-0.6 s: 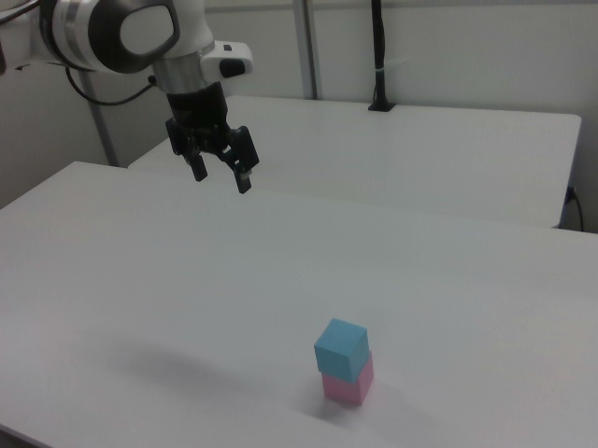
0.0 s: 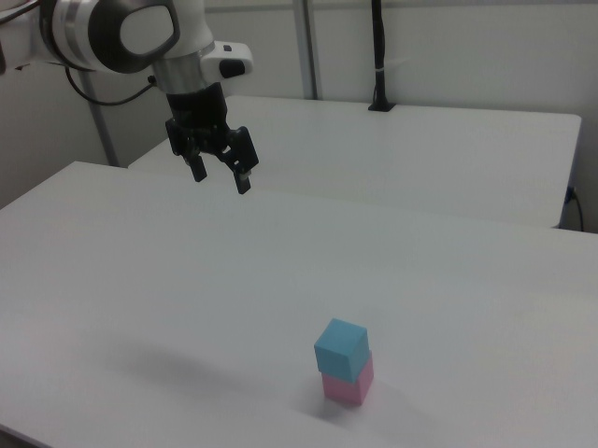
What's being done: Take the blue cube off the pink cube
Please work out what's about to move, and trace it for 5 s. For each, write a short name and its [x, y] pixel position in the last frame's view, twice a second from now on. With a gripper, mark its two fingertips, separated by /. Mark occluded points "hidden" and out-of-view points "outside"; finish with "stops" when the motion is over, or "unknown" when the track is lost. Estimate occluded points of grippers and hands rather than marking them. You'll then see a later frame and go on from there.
blue cube: [342, 350] [342, 350] [342, 350] [342, 350] [342, 350] [341, 349] [339, 347] [300, 327] [258, 305] [217, 284] [219, 302]
gripper: [245, 191]/[205, 181] [259, 201]/[212, 194] [309, 241]/[253, 235] [351, 299]/[296, 289] [360, 332]/[307, 319] [366, 353]/[314, 340] [353, 361]/[322, 352] [284, 302]/[254, 295] [207, 282]/[181, 275] [224, 292]/[201, 285] [229, 303]/[200, 294]

